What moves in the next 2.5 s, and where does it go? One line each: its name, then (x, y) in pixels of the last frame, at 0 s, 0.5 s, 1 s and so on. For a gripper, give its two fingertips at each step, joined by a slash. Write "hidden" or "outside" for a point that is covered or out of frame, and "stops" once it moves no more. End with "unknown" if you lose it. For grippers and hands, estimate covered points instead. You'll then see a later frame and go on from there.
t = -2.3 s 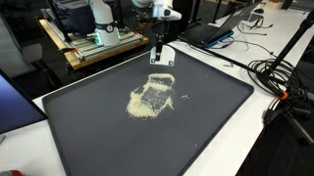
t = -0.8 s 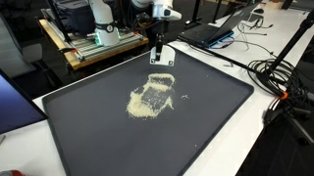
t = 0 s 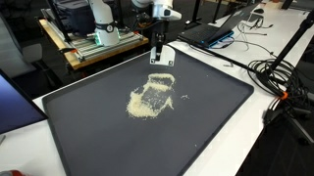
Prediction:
white plastic scraper: (162, 56) (162, 55) (161, 48) (163, 30) (160, 9) (154, 1)
gripper: (158, 60)/(158, 60) (158, 60)/(158, 60) (157, 52)/(157, 52) (159, 36)/(159, 36) (154, 13)/(154, 12) outside

